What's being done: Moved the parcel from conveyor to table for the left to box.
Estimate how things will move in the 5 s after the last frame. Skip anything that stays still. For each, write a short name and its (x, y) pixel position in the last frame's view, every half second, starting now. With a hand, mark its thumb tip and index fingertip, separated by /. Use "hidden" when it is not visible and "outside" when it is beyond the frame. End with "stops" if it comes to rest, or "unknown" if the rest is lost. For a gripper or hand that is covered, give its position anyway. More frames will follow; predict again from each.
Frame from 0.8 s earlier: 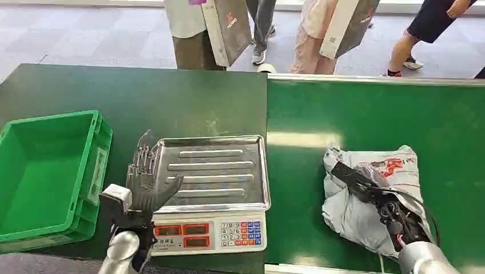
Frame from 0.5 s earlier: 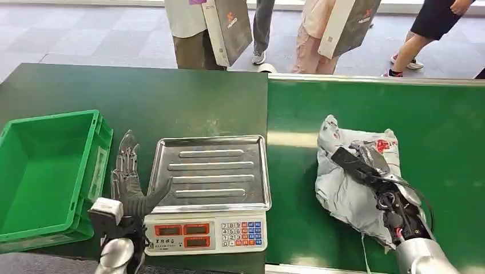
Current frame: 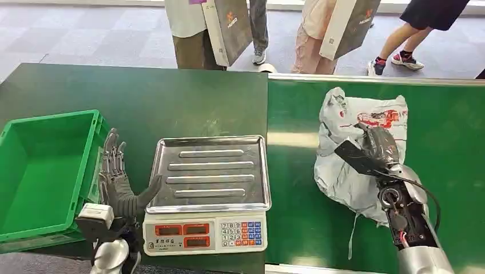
grey plastic parcel with red and black print: (361, 154) (367, 104) (296, 123) (236, 149) (233, 163) (231, 174) (231, 175) (231, 174) (232, 173) (233, 179) (233, 179)
left robot hand: (160, 176)/(114, 129) (155, 165)/(108, 120) (167, 158)/(121, 110) (177, 150)/(133, 102) (176, 151)/(132, 104) (175, 152)/(131, 106) (174, 150)/(129, 105) (173, 149)/(128, 104) (173, 149)/(128, 103) (174, 150)/(128, 104) (177, 153)/(133, 106)
right robot hand: (354, 148)/(357, 125) (343, 129)/(343, 104) (276, 146)/(270, 126) (219, 167)/(205, 154) (214, 178)/(200, 165) (209, 186)/(195, 170) (210, 184)/(186, 152) (212, 177)/(187, 131) (219, 164)/(219, 107) (230, 163)/(243, 102) (249, 161)/(272, 103)

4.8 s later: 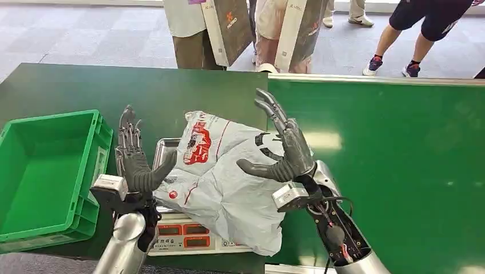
grey plastic parcel with red and black print: (233, 179) (233, 179) (233, 179) (233, 179) (233, 179) (232, 179) (231, 179) (230, 179) (218, 148) (168, 112) (99, 104)
plain white mailer parcel: hidden hidden hidden hidden hidden hidden (483, 153) (482, 154) (480, 157) (479, 159) (477, 162)
left robot hand: (174, 151)/(129, 105) (181, 156)/(138, 106) (187, 162)/(148, 107) (193, 168)/(158, 108) (210, 189)/(217, 141) (221, 202)/(251, 165) (223, 203)/(248, 176) (226, 201)/(245, 176) (217, 177)/(222, 152) (179, 152)/(177, 127) (124, 140)/(116, 118)
right robot hand: (237, 162)/(255, 100) (266, 160)/(297, 107) (295, 159)/(339, 114) (324, 157)/(381, 120) (326, 159)/(381, 123) (328, 161)/(381, 125) (328, 162)/(381, 126) (328, 162)/(381, 126) (330, 161)/(383, 126) (331, 162)/(386, 128) (331, 165)/(386, 131)

